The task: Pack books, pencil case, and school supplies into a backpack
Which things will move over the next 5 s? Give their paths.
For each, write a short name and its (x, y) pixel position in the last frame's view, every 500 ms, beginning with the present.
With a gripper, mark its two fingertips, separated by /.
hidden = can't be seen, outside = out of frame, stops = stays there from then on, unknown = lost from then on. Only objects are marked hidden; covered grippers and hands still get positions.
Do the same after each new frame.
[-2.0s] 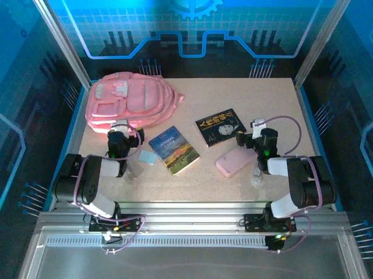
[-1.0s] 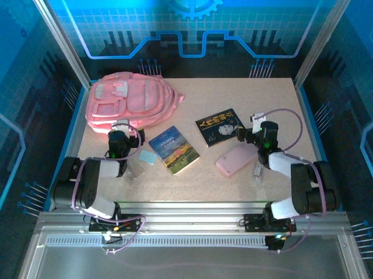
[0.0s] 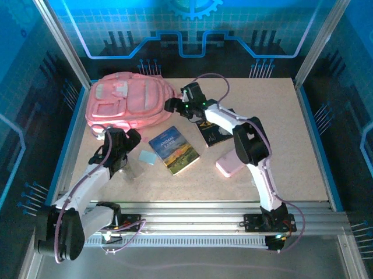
pink backpack: (132, 102) (136, 103) (160, 102) (160, 102) (159, 102) (164, 104) (169, 104) (173, 103) (179, 104) (183, 104) (183, 105)
robot's left gripper: (117, 145)/(132, 132) (117, 144)/(132, 130) (125, 116)/(140, 104) (133, 117)/(149, 106) (130, 122)/(149, 115) (137, 131)/(148, 116) (148, 124)/(152, 113) (156, 112)/(156, 112) (164, 109)/(164, 109) (166, 110)/(166, 110) (165, 112)/(165, 112)
robot's right gripper: (167, 105)/(179, 109) (174, 103)/(174, 103) (201, 88)/(202, 88) (204, 109)/(212, 115) (190, 109)/(190, 109) (192, 100)/(192, 100) (195, 108)/(195, 108) (200, 99)/(204, 106) (200, 112)/(210, 116) (179, 133)/(186, 134) (177, 125)/(182, 126)

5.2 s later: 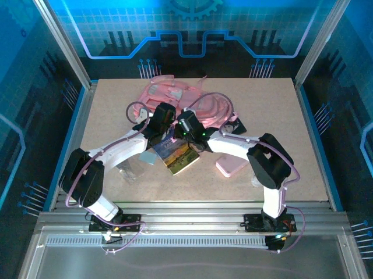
robot's left gripper: (164, 112)/(164, 112) (164, 111)/(164, 110) (164, 108)/(164, 108) (162, 103)/(162, 103) (166, 97)/(172, 93) (164, 129)/(176, 116) (182, 128)/(182, 128) (183, 130)/(183, 129) (185, 125)/(185, 125) (179, 123)/(179, 123) (168, 115)/(177, 110)
robot's right gripper: (178, 125)/(179, 125) (183, 127)/(184, 127) (197, 129)/(197, 129) (220, 127)/(220, 127) (207, 138)/(208, 138) (191, 141)/(191, 141) (188, 145)/(189, 145) (209, 146)/(209, 146) (222, 131)/(222, 131) (220, 138)/(220, 138) (201, 142)/(201, 142)

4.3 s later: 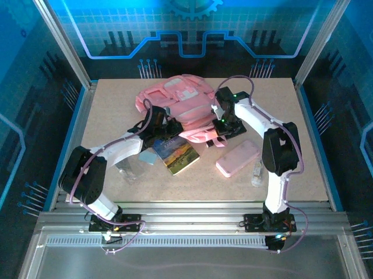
pink backpack: (180, 108) (186, 107) (193, 106) (196, 106) (196, 107) (196, 109) (186, 109) (179, 108) (180, 107) (184, 107) (184, 107)
black book with yellow lettering: (221, 127) (221, 127) (221, 127) (221, 127) (223, 127) (224, 127) (222, 131) (219, 134) (217, 138) (217, 141) (217, 141)
robot's left gripper: (181, 125)/(181, 125) (178, 117)/(178, 117) (159, 133)/(171, 121) (171, 137)/(178, 124) (181, 131)/(181, 130) (176, 128)/(176, 128) (163, 123)/(164, 123) (148, 136)/(158, 120) (160, 141)/(166, 129) (166, 128)/(167, 127) (155, 132)/(168, 118)
robot's right gripper: (222, 132)/(222, 132) (211, 144)/(212, 144) (186, 138)/(187, 138) (179, 142)/(180, 142) (191, 146)/(191, 146) (217, 137)/(217, 137) (219, 130)/(219, 130) (186, 132)/(186, 132) (179, 143)/(179, 143) (206, 132)/(207, 132) (204, 135)/(219, 137)

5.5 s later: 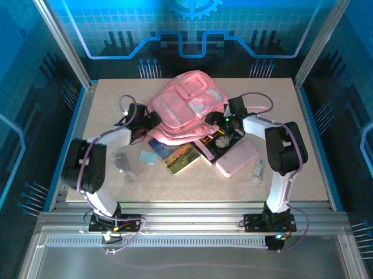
pink backpack: (185, 108) (182, 105) (178, 106) (178, 106) (178, 106) (178, 106) (178, 106) (178, 106) (180, 105) (186, 104) (187, 105)
Animal Farm book with landscape cover: (174, 151) (177, 154) (184, 158) (184, 158) (183, 158) (181, 160) (179, 161) (181, 159) (186, 154) (204, 126) (216, 100)
robot's left gripper: (141, 125)/(155, 116) (158, 132)/(168, 127) (158, 132)/(175, 124) (160, 162)/(176, 153) (165, 168)/(179, 158) (165, 168)/(177, 160) (167, 167)/(177, 161) (169, 166)/(175, 163) (178, 159)/(179, 158) (201, 127)/(202, 126) (209, 103)/(210, 102)
robot's right gripper: (208, 119)/(219, 127) (204, 101)/(212, 107) (207, 105)/(222, 110) (202, 153)/(215, 155) (202, 154)/(210, 155) (196, 159)/(201, 159) (193, 162)/(198, 163) (194, 162)/(198, 163) (191, 159)/(206, 160) (230, 120)/(247, 127) (223, 118)/(232, 131)

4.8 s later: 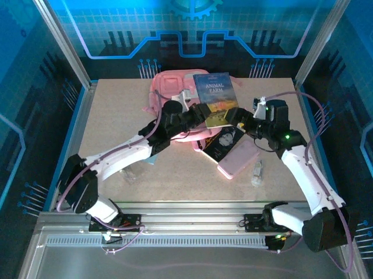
pink backpack: (187, 105) (187, 105) (187, 105) (187, 105) (187, 105) (187, 106) (187, 106) (184, 108) (180, 110) stops
Animal Farm book with landscape cover: (216, 99) (214, 100) (223, 102) (231, 103) (235, 113) (238, 117) (239, 119) (240, 119) (242, 117) (245, 117) (202, 118)
robot's left gripper: (209, 105)/(210, 104) (208, 105)/(209, 105) (207, 106)/(207, 105) (183, 103)/(194, 100) (188, 105)/(200, 111) (187, 114)/(198, 124) (185, 115)/(196, 125) (193, 121)/(193, 121) (189, 113)/(189, 113) (186, 96)/(186, 96) (184, 92)/(184, 92)
robot's right gripper: (228, 112)/(241, 122) (218, 111)/(224, 123) (219, 112)/(220, 114) (236, 113)/(236, 114) (240, 124)/(241, 125) (246, 124)/(247, 125) (245, 127)/(246, 128) (247, 126)/(248, 127) (249, 126)/(249, 127) (251, 126)/(252, 127) (212, 125)/(213, 126)

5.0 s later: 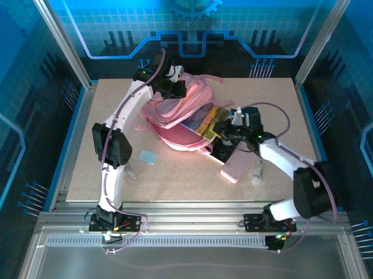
pink backpack: (180, 111) (180, 111) (178, 111) (175, 111) (167, 111) (161, 112) (160, 112) stops
Animal Farm book with landscape cover: (202, 118) (181, 108) hidden hidden hidden hidden hidden hidden hidden hidden hidden
black book with yellow lettering: (221, 141) (221, 141) (221, 141) (221, 141) (221, 141) (221, 141) (220, 141) (213, 141) (213, 140) (213, 140) (210, 137)
robot's left gripper: (184, 92)/(184, 92) (185, 93)/(185, 93) (182, 94)/(182, 94) (179, 96)/(179, 96) (166, 101)/(166, 101) (181, 117)/(192, 118) (200, 134)/(209, 135) (200, 139)/(209, 140) (196, 141)/(204, 142) (197, 142)/(201, 142) (195, 142)/(199, 142)
robot's right gripper: (212, 125)/(213, 126) (188, 113)/(189, 114) (181, 105)/(184, 113) (193, 112)/(200, 123) (228, 121)/(241, 129) (240, 130)/(252, 136) (237, 131)/(246, 135) (224, 125)/(232, 129) (224, 130)/(232, 134) (221, 138)/(230, 142) (219, 133)/(227, 138)

